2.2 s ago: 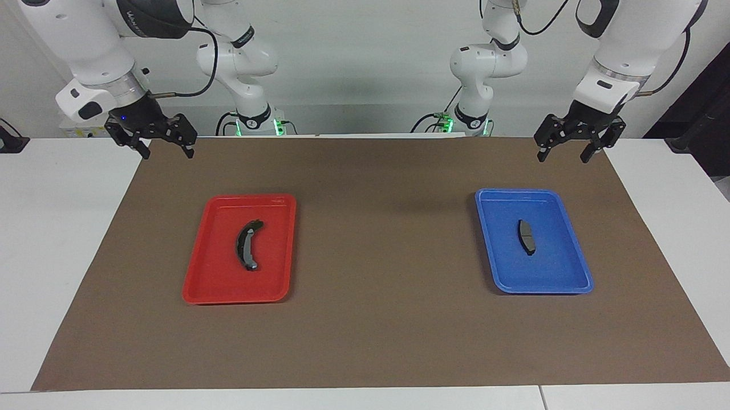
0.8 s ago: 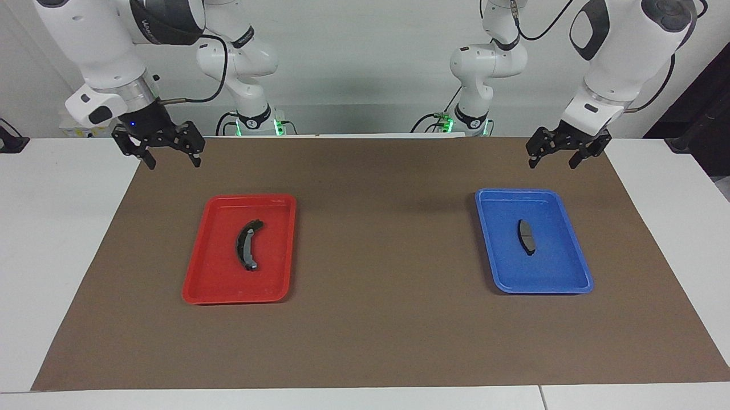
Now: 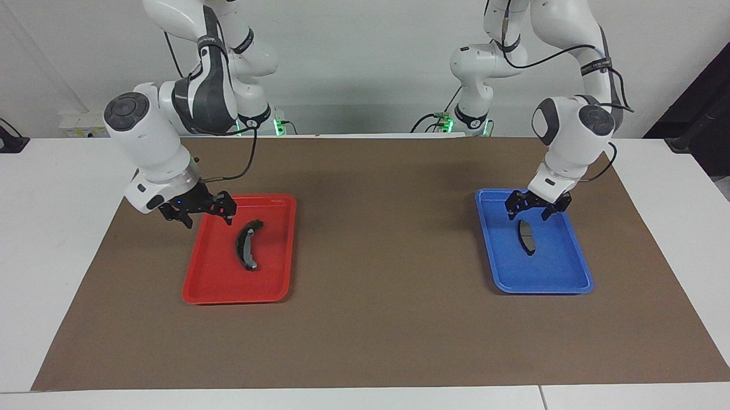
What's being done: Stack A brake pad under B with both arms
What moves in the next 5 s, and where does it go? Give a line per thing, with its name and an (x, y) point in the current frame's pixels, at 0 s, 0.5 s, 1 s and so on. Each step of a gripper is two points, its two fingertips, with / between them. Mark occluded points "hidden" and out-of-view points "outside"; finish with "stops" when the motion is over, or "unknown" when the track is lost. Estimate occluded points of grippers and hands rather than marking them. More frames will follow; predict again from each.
long curved brake shoe: (248, 245) (248, 245) (248, 245) (248, 245) (248, 245) (248, 245) (247, 245) (246, 244) (239, 237) (230, 232) (230, 232)
small dark brake pad: (527, 237) (527, 237) (527, 237) (527, 237) (529, 237) (532, 237) (485, 223) (411, 217) (376, 237) (363, 238) (354, 235)
robot's left gripper: (513, 218)/(544, 218) (512, 231)/(541, 231) (513, 234)/(541, 234) (517, 235)/(531, 235) (519, 234)/(531, 234) (528, 233)/(542, 233) (468, 214)/(484, 212) (399, 213)/(414, 212) (365, 233)/(378, 232) (355, 234)/(368, 233) (344, 232)/(357, 231)
robot's right gripper: (192, 226)/(229, 223) (217, 239)/(250, 237) (224, 246)/(256, 244) (228, 248)/(257, 246) (231, 248)/(256, 246) (233, 248)/(256, 246) (238, 248)/(252, 247) (236, 248)/(250, 246) (227, 241)/(242, 239) (220, 237)/(236, 235) (220, 237)/(236, 235)

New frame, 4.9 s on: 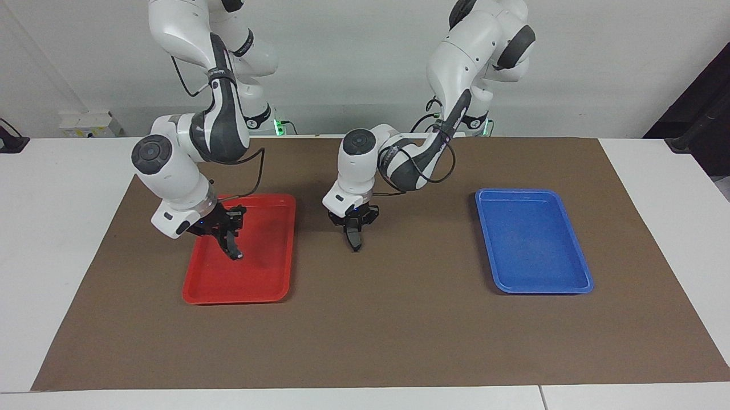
long curved brake shoe: (230, 232) (230, 232) (229, 231) (231, 224) (260, 218) (312, 216) (349, 232) (358, 239) stops
robot's left gripper: (345, 232)/(357, 231) (345, 234)/(358, 233) (347, 236)/(360, 235) (351, 242)/(371, 240) (382, 238)/(415, 233) (464, 206)/(502, 202) (536, 154)/(577, 150) (547, 152)/(585, 149) (543, 152)/(581, 150) stops
robot's right gripper: (220, 237)/(236, 235) (220, 237)/(235, 235) (219, 237)/(234, 234) (215, 229)/(232, 226) (247, 222)/(264, 219) (300, 220)/(316, 217) (338, 238)/(352, 234) (346, 248)/(360, 243) stops

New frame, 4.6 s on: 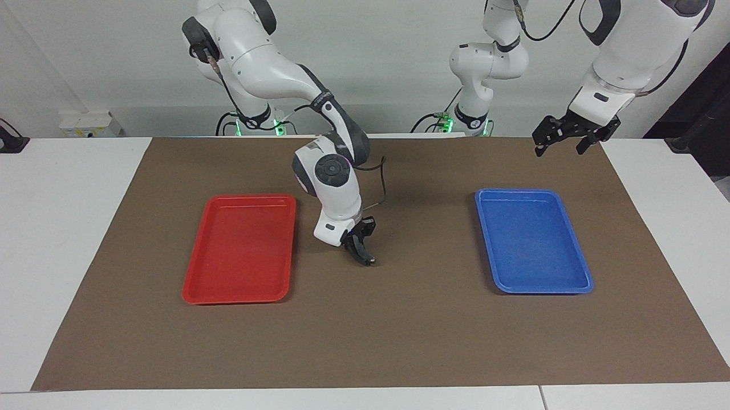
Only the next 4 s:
robot's right gripper: (347, 248)/(360, 244) (347, 245)/(360, 240) (347, 244)/(360, 240) (338, 241)/(368, 231) (273, 219)/(309, 213) (191, 183)/(230, 183) (146, 149)/(185, 152) (144, 145)/(184, 146) (145, 144)/(185, 145)

